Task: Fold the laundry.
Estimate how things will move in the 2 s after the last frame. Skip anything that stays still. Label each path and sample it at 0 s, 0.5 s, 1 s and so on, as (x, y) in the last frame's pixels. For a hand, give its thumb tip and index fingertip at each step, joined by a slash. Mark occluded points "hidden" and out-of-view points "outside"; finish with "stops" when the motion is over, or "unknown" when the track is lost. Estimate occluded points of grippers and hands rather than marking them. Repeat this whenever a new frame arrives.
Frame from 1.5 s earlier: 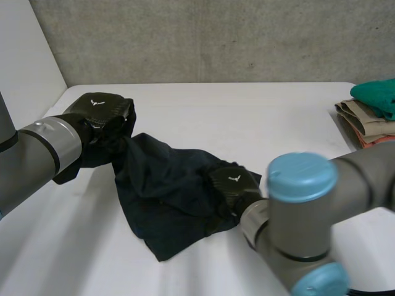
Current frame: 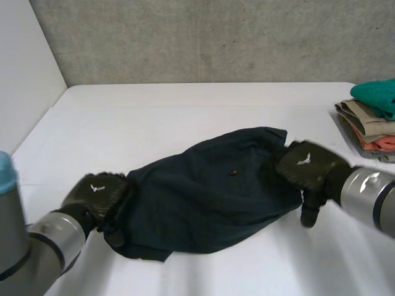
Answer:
dark navy shorts: (204, 195) (205, 169) (196, 96) (195, 111) (206, 146)
left black-gloved robot hand: (131, 205)/(133, 190) (128, 184)/(127, 170) outside (98, 26)/(99, 12) (139, 101)/(151, 79)
right black-gloved robot hand: (270, 176)/(270, 162) (256, 170)/(254, 153) outside (264, 26)/(260, 11) (267, 88)/(254, 78)

